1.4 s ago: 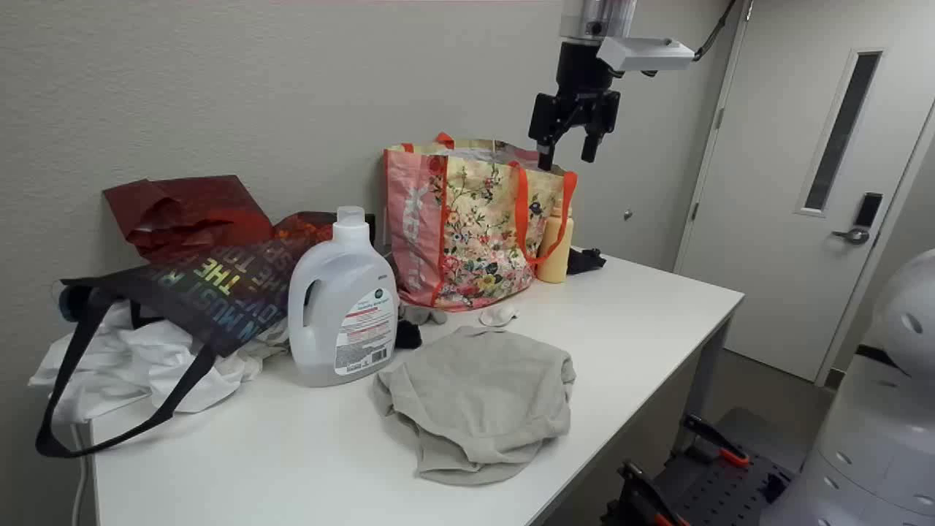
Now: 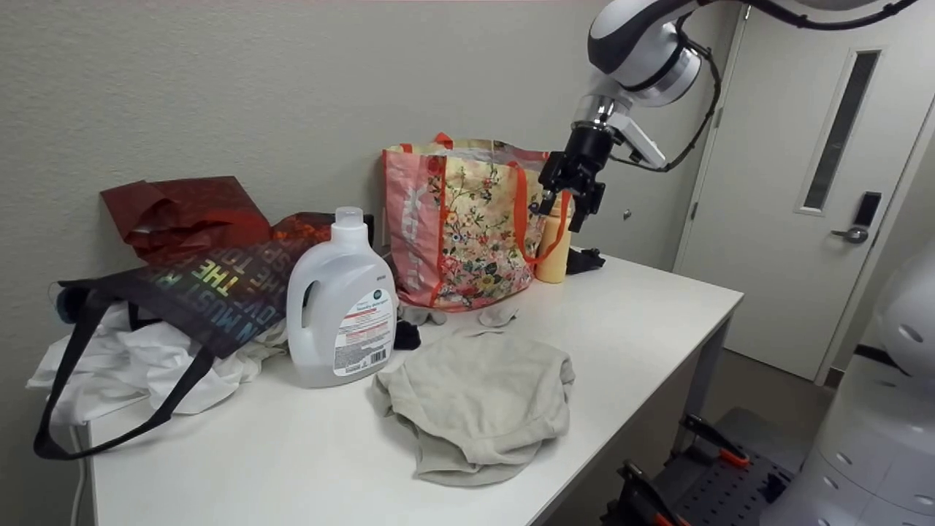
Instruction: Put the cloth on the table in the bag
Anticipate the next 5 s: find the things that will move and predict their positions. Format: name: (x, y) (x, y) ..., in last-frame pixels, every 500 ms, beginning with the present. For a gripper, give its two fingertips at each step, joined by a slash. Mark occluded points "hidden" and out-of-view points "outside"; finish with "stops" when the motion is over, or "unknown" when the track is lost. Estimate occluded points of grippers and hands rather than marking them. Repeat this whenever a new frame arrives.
light grey cloth: (476, 400) (476, 400) (476, 400) (476, 400) (476, 400) (452, 414) (443, 416) (450, 401) (493, 334) (539, 263) (503, 180)
gripper: (571, 230)/(545, 215) (570, 287)/(548, 264) (574, 336)/(555, 310) (556, 366)/(536, 338) (554, 383)/(533, 360) (534, 400)/(513, 372) (523, 398)/(513, 384) (521, 365)/(519, 361) (539, 280)/(538, 275) (568, 180)/(567, 175) (521, 59)/(521, 52)

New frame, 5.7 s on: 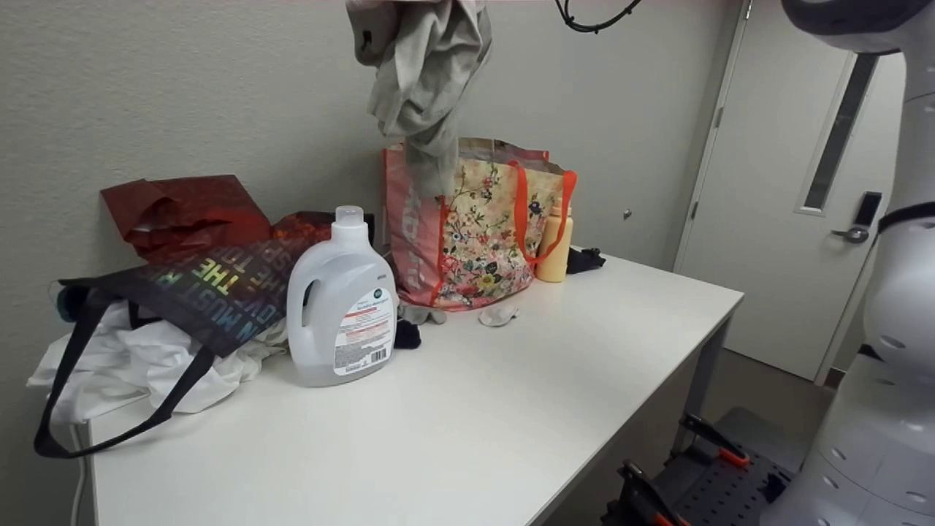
light grey cloth: (428, 66) (452, 38) (470, 54) (471, 101) (472, 132) (473, 164) (473, 181) (473, 187) (475, 196) stops
gripper: outside outside outside (479, 44)/(478, 40) (480, 105)/(478, 102) (473, 153)/(471, 150) (455, 129)/(453, 127) (463, 165)/(460, 162) (475, 164)/(473, 162) (481, 175)/(471, 165) (495, 157)/(471, 136)

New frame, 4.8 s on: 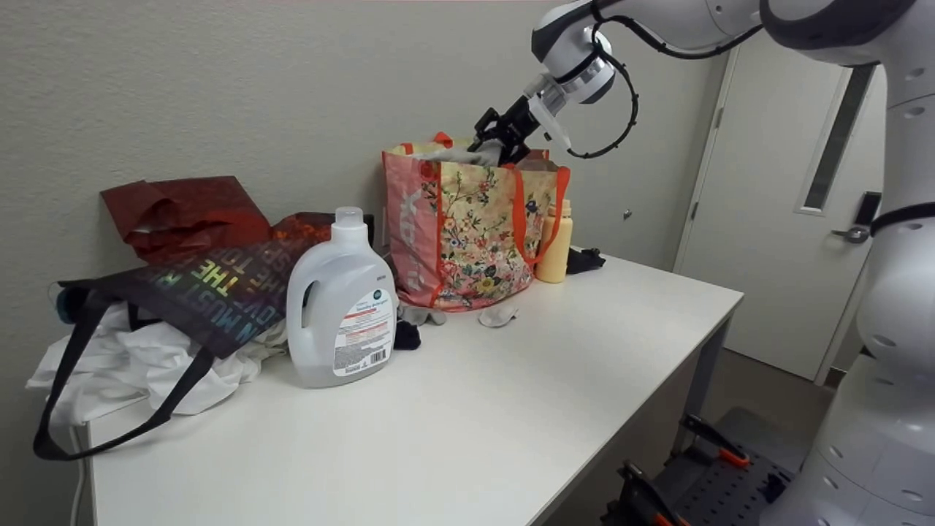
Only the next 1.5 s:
gripper: (489, 171)/(471, 154) (501, 125)/(474, 104) (527, 69)/(496, 45) (561, 28)/outside

